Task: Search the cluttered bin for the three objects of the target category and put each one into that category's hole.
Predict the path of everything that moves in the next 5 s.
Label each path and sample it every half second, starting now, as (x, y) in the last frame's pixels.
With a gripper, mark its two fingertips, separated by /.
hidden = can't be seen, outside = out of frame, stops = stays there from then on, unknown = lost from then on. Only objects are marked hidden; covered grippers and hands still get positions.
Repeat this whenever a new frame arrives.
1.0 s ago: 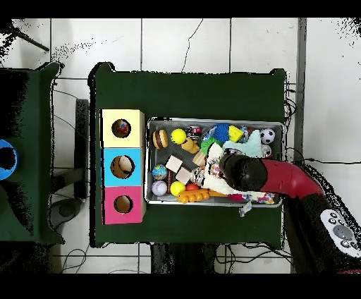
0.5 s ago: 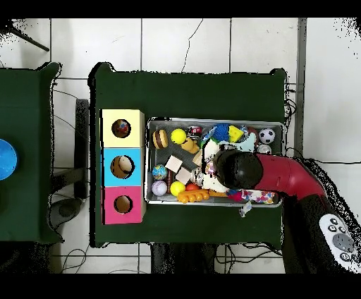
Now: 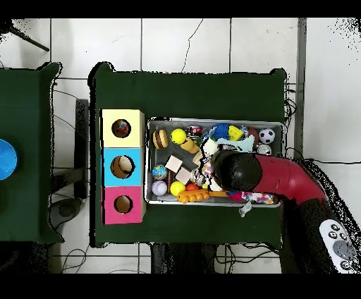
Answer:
gripper: (219, 160)/(219, 157) (220, 167)/(223, 156) (222, 169)/(225, 157) (209, 170)/(212, 158) (194, 168)/(196, 156) (192, 168)/(195, 157) (193, 169)/(196, 158) (192, 169)/(194, 158) (191, 169)/(193, 158) (190, 168)/(192, 158) (194, 165)/(197, 154)

